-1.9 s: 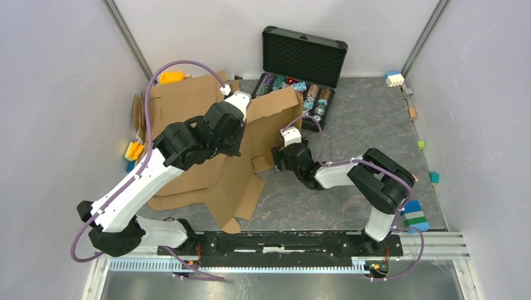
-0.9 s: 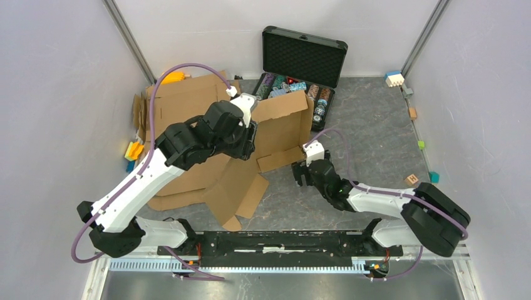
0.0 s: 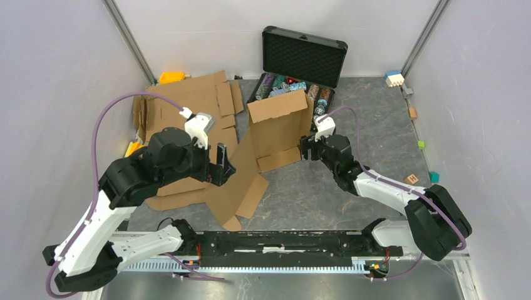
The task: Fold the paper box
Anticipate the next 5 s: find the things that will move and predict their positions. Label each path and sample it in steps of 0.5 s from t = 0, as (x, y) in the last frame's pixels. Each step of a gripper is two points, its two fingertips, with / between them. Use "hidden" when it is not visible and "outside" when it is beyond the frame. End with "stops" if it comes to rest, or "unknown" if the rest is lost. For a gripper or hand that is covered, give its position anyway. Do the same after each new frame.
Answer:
brown cardboard box: (259, 157) (259, 157) (273, 153) (282, 154) (283, 154) (283, 154) (282, 154) (280, 154) (279, 153) (283, 154) (286, 156)
robot's left gripper: (212, 159)/(236, 168) (212, 176)/(234, 184) (224, 175)/(245, 184) (236, 167)/(256, 176) (220, 131)/(231, 132) (231, 147)/(231, 147) (258, 160)/(258, 160) (270, 167)/(270, 167) (276, 167)/(276, 167) (272, 164)/(272, 164) (261, 160)/(261, 160)
robot's right gripper: (299, 144)/(317, 137) (303, 134)/(306, 132) (318, 134)/(318, 134) (323, 152)/(341, 150) (329, 153)/(352, 151) (356, 151)/(372, 155) (342, 162)/(342, 162) (326, 163)/(326, 163) (323, 162)/(323, 162) (331, 159)/(331, 159) (338, 172)/(338, 172)

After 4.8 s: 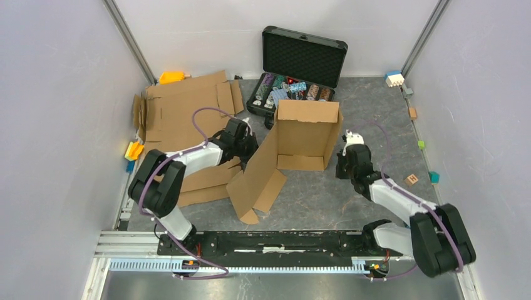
robot's left gripper: (265, 160)/(265, 160) (254, 157)/(254, 157) (235, 165)/(235, 165) (235, 175)/(235, 175) (236, 176)/(236, 176) (236, 176)/(236, 176) (237, 177)/(237, 177) (236, 176)/(236, 176) (229, 177)/(239, 175) (212, 169)/(229, 166) (211, 179)/(227, 183)
robot's right gripper: (338, 167)/(338, 167) (319, 179)/(319, 179) (300, 167)/(300, 167) (298, 158)/(298, 158) (296, 154)/(296, 154) (295, 154)/(295, 154) (297, 156)/(297, 156) (297, 160)/(297, 160) (296, 177)/(302, 168) (320, 147)/(346, 136) (340, 142)/(365, 140)

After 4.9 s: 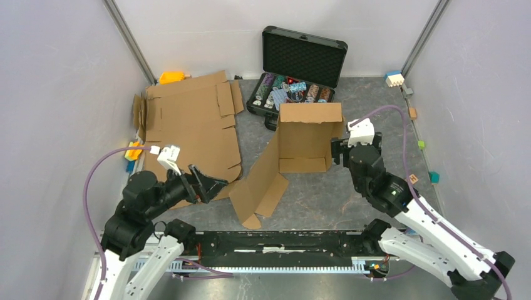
brown cardboard box: (288, 159) (288, 159) (288, 153) (287, 131) (285, 110) (285, 139) (285, 146) (285, 146) (285, 145) (288, 162) (280, 165)
robot's left gripper: (211, 178)/(227, 180) (217, 185)/(229, 195) (224, 183)/(235, 194) (230, 168)/(242, 176) (231, 160)/(245, 163) (236, 171)/(251, 172) (252, 189)/(269, 189) (260, 189)/(275, 184) (272, 183)/(282, 178) (260, 187)/(260, 187) (237, 178)/(237, 178)
robot's right gripper: (338, 144)/(364, 140) (334, 138)/(345, 137) (336, 133)/(337, 133) (334, 105)/(335, 105) (346, 113)/(347, 113) (310, 173)/(326, 180) (335, 144)/(359, 148) (336, 142)/(360, 143) (338, 140)/(361, 141) (336, 143)/(360, 143) (326, 173)/(346, 170)

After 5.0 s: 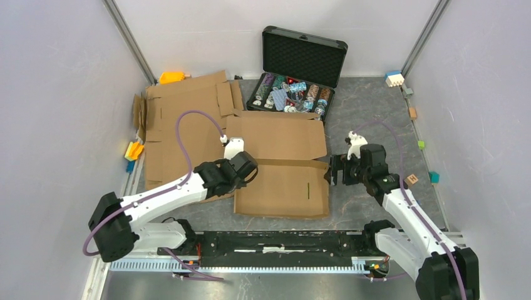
robot's left gripper: (236, 177)/(236, 177) (231, 170)/(245, 171) (267, 177)/(283, 188) (295, 199)/(308, 218) (306, 206)/(318, 226) (310, 205)/(320, 221) (307, 200)/(314, 205) (299, 198)/(306, 203) (293, 197)/(301, 202) (261, 172)/(280, 177) (223, 181)/(242, 182)
robot's right gripper: (325, 176)/(345, 173) (323, 191)/(336, 189) (329, 181)/(342, 180) (327, 177)/(340, 177) (323, 171)/(335, 171) (320, 179)/(331, 177) (320, 182)/(333, 180) (311, 186)/(323, 183) (303, 186)/(318, 182) (305, 186)/(322, 182) (311, 194)/(325, 190)

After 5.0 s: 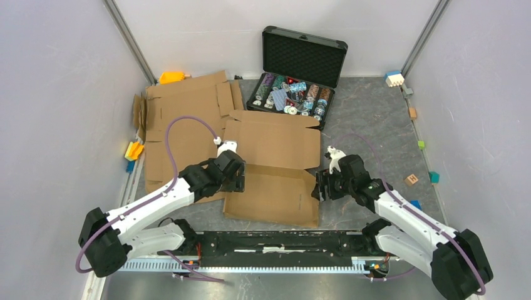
brown cardboard box: (272, 168) (271, 168) (271, 167) (275, 167) (274, 167) (274, 167) (275, 166) (278, 170) (282, 176) (280, 169) (277, 168)
robot's left gripper: (223, 181)/(241, 183) (226, 186)/(234, 186) (231, 187)/(237, 187) (235, 186)/(241, 187) stops
robot's right gripper: (312, 194)/(325, 190) (320, 189)/(320, 189) (313, 183)/(314, 183) (303, 192)/(311, 189) (301, 193)/(309, 189) (296, 194)/(303, 190) (297, 192)/(306, 188) (320, 172)/(334, 168) (350, 174)/(364, 175) (340, 197)/(352, 197) (321, 193)/(332, 192)

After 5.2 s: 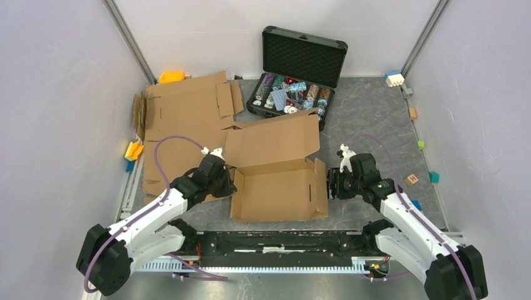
robot's right gripper: (320, 194)/(331, 193) (318, 196)/(330, 194) (315, 195)/(327, 193) (314, 196)/(323, 194) (308, 196)/(314, 194) (305, 195)/(310, 194) (303, 194)/(308, 192) (305, 198)/(312, 197) (306, 198)/(314, 196) (313, 191)/(324, 188) (311, 193)/(324, 189)

